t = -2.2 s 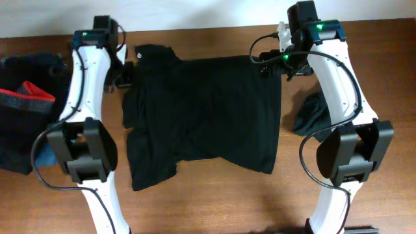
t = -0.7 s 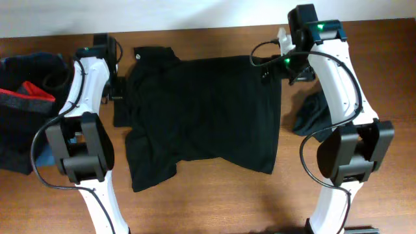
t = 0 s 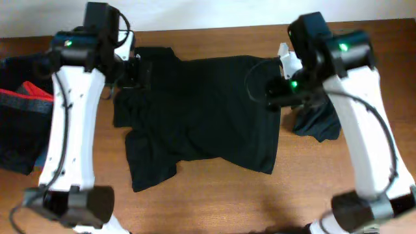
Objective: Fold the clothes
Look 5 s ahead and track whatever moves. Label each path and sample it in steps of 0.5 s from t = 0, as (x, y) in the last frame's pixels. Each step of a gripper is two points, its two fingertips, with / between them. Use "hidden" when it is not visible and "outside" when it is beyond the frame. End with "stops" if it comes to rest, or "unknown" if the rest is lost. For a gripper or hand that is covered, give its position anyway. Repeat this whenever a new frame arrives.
robot's left gripper: (110, 81)/(147, 82) (125, 57)/(148, 56) (160, 75)/(160, 75) (167, 84)/(167, 84) (168, 82)/(168, 82) (169, 79)/(169, 79) (167, 78)/(167, 78) (164, 78)/(164, 78) (164, 78)/(164, 78) (138, 79)/(165, 80) (129, 65)/(159, 65)
robot's right gripper: (267, 108)/(293, 105) (252, 155)/(260, 155) (258, 172)/(258, 172) (256, 164)/(256, 164) (261, 166)/(261, 166) (263, 168)/(263, 168) (273, 169)/(273, 169) (283, 169)/(283, 169) (288, 166)/(288, 166) (283, 126)/(310, 132) (280, 116)/(308, 119)

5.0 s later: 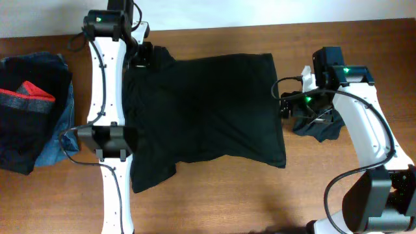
robot's left gripper: (129, 66)/(159, 66) (100, 42)/(141, 41) (115, 140)/(152, 127) (138, 166)/(169, 157) (146, 162)/(162, 140) (134, 176)/(145, 155) (136, 194)/(144, 166) (139, 192)/(146, 168) (143, 175)/(143, 175) stops
robot's right gripper: (280, 115)/(308, 119) (285, 119)/(315, 121) (285, 132)/(314, 134) (271, 136)/(303, 145) (277, 135)/(300, 159) (273, 139)/(293, 162) (273, 145)/(292, 168) (272, 148)/(292, 170) (272, 149)/(292, 171) (270, 147)/(289, 169) (274, 148)/(286, 160)

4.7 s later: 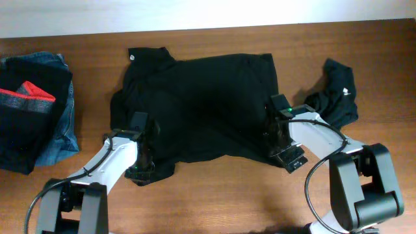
black t-shirt: (196, 111) (196, 111) (196, 112) (195, 113) (194, 114) (193, 110) (192, 107) (192, 105) stops
robot's left gripper: (143, 175)/(143, 175) (143, 175)/(143, 175) (143, 174)/(143, 174) (141, 174)/(141, 174) (130, 186)/(130, 186) (116, 165)/(116, 164) (119, 139)/(119, 139) (120, 121)/(120, 121) (120, 117)/(120, 117) (118, 114)/(118, 111) (114, 116)/(116, 88)
robot's right gripper: (270, 147)/(289, 169) (273, 148)/(290, 163) (270, 148)/(289, 165) (266, 148)/(270, 151) (278, 158)/(278, 158) (278, 145)/(278, 145) (271, 125)/(271, 126) (271, 118)/(271, 118) (278, 115)/(278, 115) (274, 103)/(279, 109) (271, 97)/(292, 117)

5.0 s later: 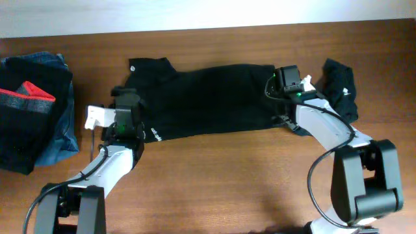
robot's left gripper: (114, 116)/(116, 88) (147, 99)/(175, 101) (143, 77)/(173, 89) (132, 33)/(161, 49) (142, 18)/(159, 47) (142, 34)/(159, 60) (139, 24)/(158, 50) (150, 47)/(161, 64) (148, 47)/(155, 66) (151, 61)/(156, 75) (155, 70)/(155, 70)
robot's right gripper: (271, 97)/(292, 117) (268, 93)/(301, 93) (261, 94)/(292, 87) (258, 45)/(289, 33) (251, 66)/(268, 40) (247, 52)/(268, 26) (250, 58)/(270, 36) (256, 57)/(276, 38) (251, 64)/(270, 46) (249, 72)/(268, 55) (248, 75)/(266, 59)

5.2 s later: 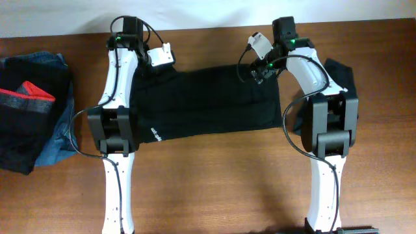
robot's left gripper: (155, 70)/(155, 70) (156, 71)/(156, 71) (156, 71)/(156, 71) (156, 71)/(156, 71) (157, 77)/(157, 77) (153, 76)/(153, 76) (153, 74)/(153, 74) (151, 70)/(151, 70) (149, 73)/(149, 73) (162, 76)/(162, 76) (158, 80)/(158, 80)
robot's right gripper: (248, 74)/(265, 59) (258, 74)/(276, 60) (259, 75)/(268, 67) (262, 71)/(263, 70) (258, 69)/(260, 67) (265, 75)/(266, 75) (268, 79)/(269, 78) (269, 77)/(271, 76) (270, 78)/(271, 78) (269, 84)/(270, 82) (264, 90)/(264, 88)

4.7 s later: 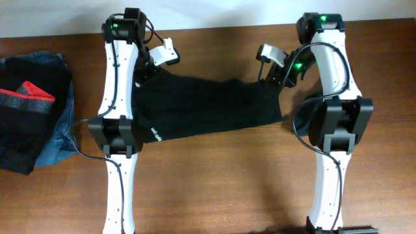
robot's left gripper: (159, 80)/(159, 80) (157, 80)/(157, 80) (143, 79)/(143, 79) (144, 79)/(144, 79) (151, 72)/(151, 72) (148, 72)/(148, 72) (146, 64)/(150, 67) (147, 64)/(167, 72) (152, 69)/(177, 71) (134, 74)/(152, 58) (144, 75)/(156, 51)
robot's right gripper: (264, 87)/(264, 86) (265, 84)/(266, 82) (267, 96)/(267, 95) (265, 107)/(269, 88) (264, 103)/(268, 83) (264, 102)/(268, 82) (261, 101)/(266, 82) (260, 102)/(265, 83) (258, 100)/(265, 82) (270, 49)/(296, 41) (272, 52)/(300, 51)

